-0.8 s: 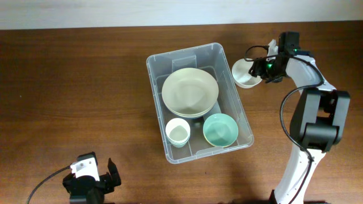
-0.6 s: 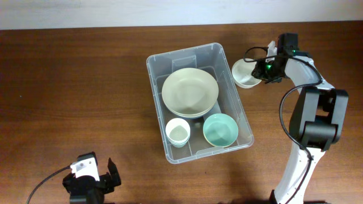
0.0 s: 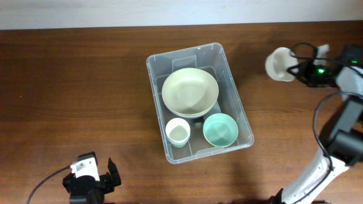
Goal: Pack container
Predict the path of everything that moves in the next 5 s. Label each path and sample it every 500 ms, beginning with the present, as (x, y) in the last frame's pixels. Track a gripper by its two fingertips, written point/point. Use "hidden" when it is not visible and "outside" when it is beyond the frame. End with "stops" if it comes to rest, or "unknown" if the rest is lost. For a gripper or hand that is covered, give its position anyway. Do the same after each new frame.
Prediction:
small white bowl: (282, 65) (244, 76) (223, 106) (221, 130) stops
robot's right gripper: (288, 70)/(288, 70) (257, 73)/(257, 73) (238, 101)/(239, 101) (227, 115)/(234, 113) (256, 56)/(290, 58) (278, 55)/(312, 60) outside/(332, 2) outside (281, 113)/(310, 118) (266, 123)/(294, 128) (266, 123)/(294, 128)

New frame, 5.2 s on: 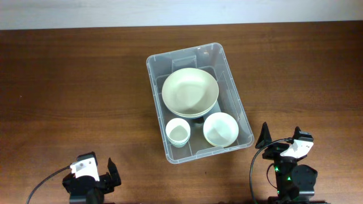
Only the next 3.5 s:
robot's left gripper: (79, 169)/(110, 160) (72, 156)/(104, 146) (90, 126)/(121, 125) (94, 129)/(125, 130) stops

